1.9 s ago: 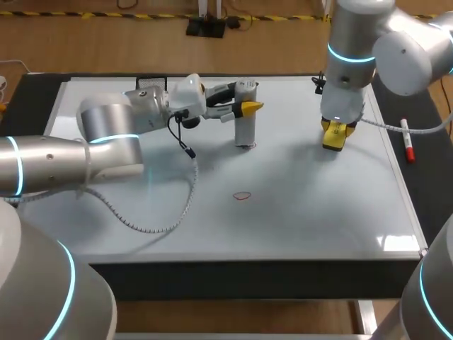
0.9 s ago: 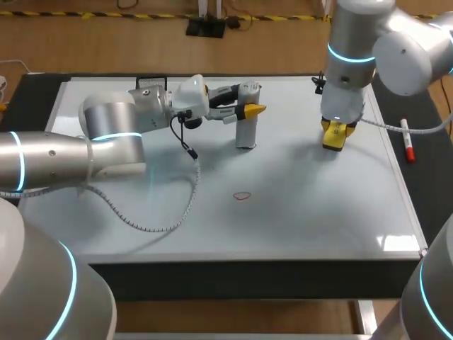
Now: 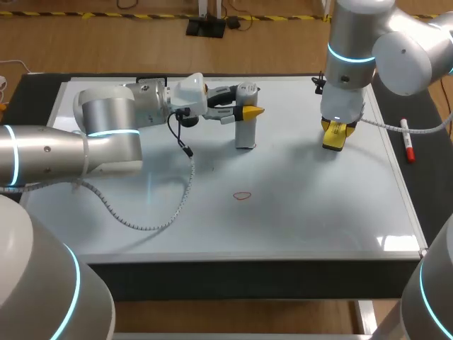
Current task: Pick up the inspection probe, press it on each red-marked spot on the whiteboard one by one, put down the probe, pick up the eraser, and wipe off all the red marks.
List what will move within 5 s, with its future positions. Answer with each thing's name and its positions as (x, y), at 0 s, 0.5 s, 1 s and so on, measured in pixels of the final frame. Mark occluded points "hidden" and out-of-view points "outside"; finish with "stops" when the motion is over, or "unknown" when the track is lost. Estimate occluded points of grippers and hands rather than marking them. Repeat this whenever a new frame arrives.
grey cylindrical inspection probe: (246, 115) (245, 113) (213, 112) (181, 112) (151, 114) (136, 117) stops
yellow whiteboard eraser: (336, 133) (336, 133) (336, 133) (336, 133) (336, 133) (330, 133) (305, 136) (266, 142) (241, 145) (234, 145) (242, 145)
robot's left gripper: (256, 98) (256, 95) (232, 86) (192, 89) (153, 92) (140, 96) stops
robot's right gripper: (338, 131) (338, 131) (338, 131) (338, 131) (338, 131) (337, 130) (308, 133) (266, 138) (237, 144) (234, 143) (242, 144)

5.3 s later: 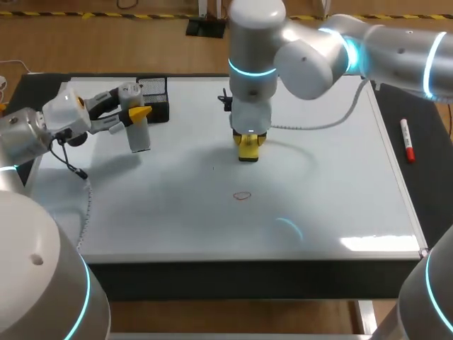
grey cylindrical inspection probe: (135, 117) (135, 117) (135, 117) (135, 117) (135, 117) (135, 117) (143, 121) (165, 134) (197, 147) (226, 156) (237, 163)
yellow whiteboard eraser: (248, 144) (261, 142) (270, 137) (299, 127) (323, 129) stops
robot's left gripper: (140, 96) (140, 96) (140, 96) (140, 96) (140, 96) (140, 96) (144, 99) (172, 116) (204, 131) (238, 139) (249, 146)
robot's right gripper: (250, 142) (263, 141) (271, 136) (301, 124) (325, 126) stops

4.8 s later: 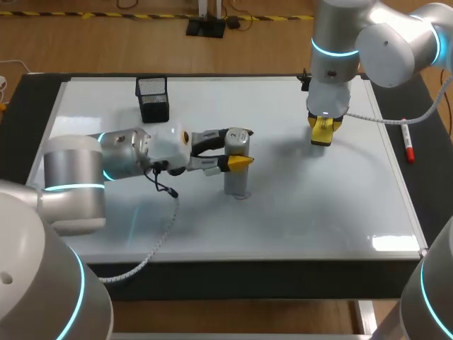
grey cylindrical inspection probe: (236, 161) (239, 164) (241, 167) (243, 169) (243, 170) (243, 166) (223, 149) (178, 142) (150, 140) (133, 139) (133, 139)
yellow whiteboard eraser: (323, 129) (323, 129) (323, 129) (323, 129) (323, 129) (323, 129) (323, 129) (323, 129) (323, 129) (323, 129) (314, 136)
robot's left gripper: (247, 144) (251, 149) (254, 151) (254, 153) (254, 155) (256, 153) (232, 132) (184, 123) (146, 118) (137, 118) (137, 118)

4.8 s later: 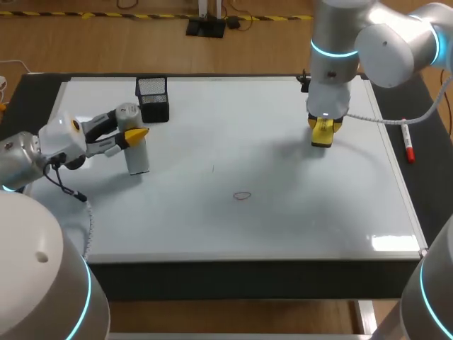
yellow whiteboard eraser: (323, 130) (300, 146) (275, 162) (249, 178) (223, 194) (229, 195) (238, 196) (251, 192) (263, 186) (268, 179) (271, 173)
robot's right gripper: (325, 128) (305, 143) (272, 167) (243, 188) (223, 192) (227, 196) (239, 195) (259, 192) (265, 183) (269, 177) (271, 173)

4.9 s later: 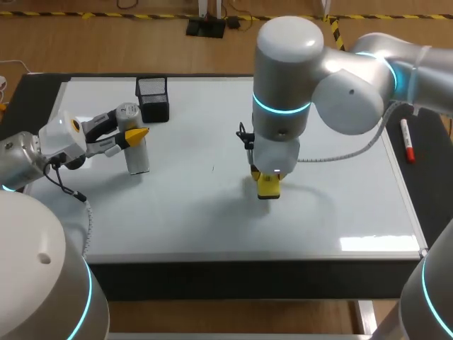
yellow whiteboard eraser: (268, 179) (283, 149) (298, 118) (305, 108) (304, 106) (302, 107) stops
robot's right gripper: (269, 177) (286, 145) (300, 113) (308, 105) (306, 104) (303, 104) (302, 107) (303, 104) (306, 96) (309, 82) (321, 68)

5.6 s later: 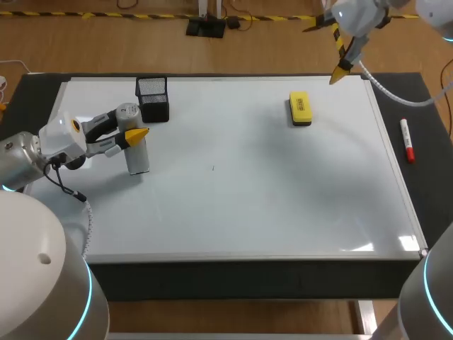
grey cylindrical inspection probe: (133, 139) (133, 139) (133, 130) (128, 87) (130, 61) (139, 48) (143, 51) (147, 62) (149, 73) (150, 76) (151, 80)
robot's left gripper: (137, 118) (137, 118) (137, 109) (131, 63) (131, 35) (143, 24) (147, 28) (149, 38) (154, 51) (156, 58) (155, 61)

